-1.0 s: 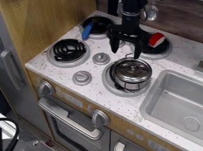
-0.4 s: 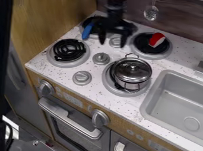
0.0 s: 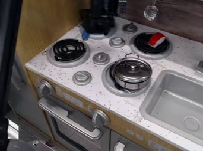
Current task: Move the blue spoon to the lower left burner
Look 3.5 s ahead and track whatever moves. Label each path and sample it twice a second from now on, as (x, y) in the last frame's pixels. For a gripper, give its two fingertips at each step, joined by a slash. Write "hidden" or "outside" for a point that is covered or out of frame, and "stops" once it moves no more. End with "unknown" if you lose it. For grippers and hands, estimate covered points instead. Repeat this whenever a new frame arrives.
blue-handled fork: (90, 28) (90, 28) (90, 28) (89, 28) (88, 29) (83, 34) (79, 39) (75, 43)
black robot gripper: (87, 33)/(106, 35) (81, 34)/(98, 38) (75, 35)/(91, 40) (78, 37)/(89, 39) (80, 39)/(87, 41) (72, 44)/(84, 46) (65, 48)/(80, 51) (59, 51)/(77, 54)

